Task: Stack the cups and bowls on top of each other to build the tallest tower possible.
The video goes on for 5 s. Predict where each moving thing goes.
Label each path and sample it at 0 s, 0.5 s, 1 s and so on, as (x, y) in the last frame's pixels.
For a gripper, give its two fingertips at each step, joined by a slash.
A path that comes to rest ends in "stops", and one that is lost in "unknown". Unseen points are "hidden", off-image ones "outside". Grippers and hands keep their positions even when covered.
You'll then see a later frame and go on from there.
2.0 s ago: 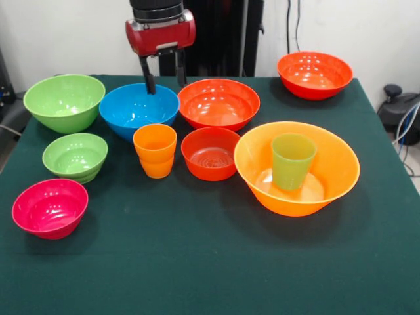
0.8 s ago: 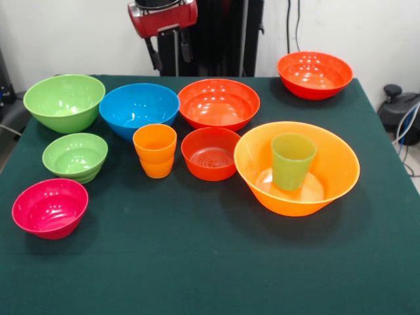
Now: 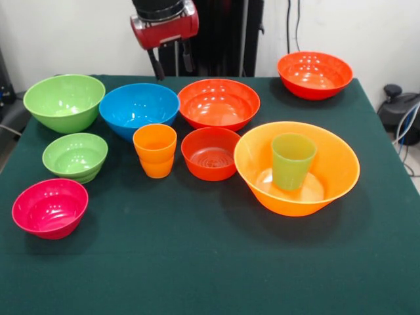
large green bowl: (64, 103) (64, 103) (64, 103) (64, 103) (64, 103) (61, 103) (55, 102) stops
blue bowl: (139, 112) (139, 112) (139, 112) (139, 112) (139, 111) (136, 110) (129, 110) stops
gripper: (189, 70)/(168, 77) (177, 95)/(157, 101) (171, 113)/(152, 118) (162, 115)/(144, 119) (153, 116)/(135, 118) (145, 117)/(126, 119) (125, 107)/(105, 107) (116, 102)/(95, 101) (109, 99)/(87, 98) (95, 98)/(71, 98) (79, 104)/(53, 104)

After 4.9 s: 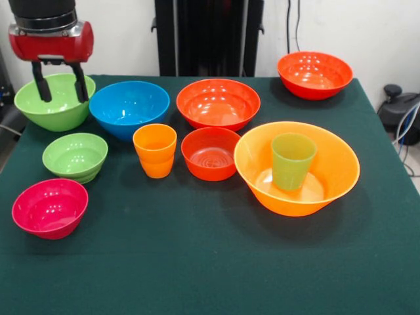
small green bowl: (75, 157) (75, 157) (75, 157) (79, 150) (84, 142) (84, 139) (74, 147) (56, 153) (57, 161) (71, 169) (75, 172)
blue bowl: (129, 110) (129, 110) (129, 110) (132, 108) (135, 106) stops
gripper: (82, 102)/(55, 102) (73, 114)/(45, 113) (82, 113)/(57, 113) (111, 133)/(90, 134) (121, 146)/(101, 146) (120, 147)/(100, 147) (113, 146)/(92, 146) (97, 143)/(75, 142) (101, 161)/(78, 162) (109, 179)/(109, 179) (110, 181)/(110, 181)

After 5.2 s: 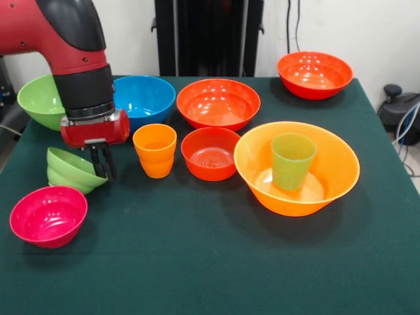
small green bowl: (75, 172) (100, 152) (81, 112) (80, 73) (139, 52) (214, 52) (283, 64) (308, 66) (307, 62) (286, 74) (268, 98)
gripper: (110, 181)/(110, 181) (112, 137)/(112, 137) (95, 94)/(95, 94) (97, 50)/(97, 50) (162, 23)/(162, 23) (276, 13)/(276, 13) (334, 38)/(334, 38) (351, 44)/(351, 44) (357, 38)/(357, 38) (329, 52)/(329, 52) (305, 78)/(305, 78)

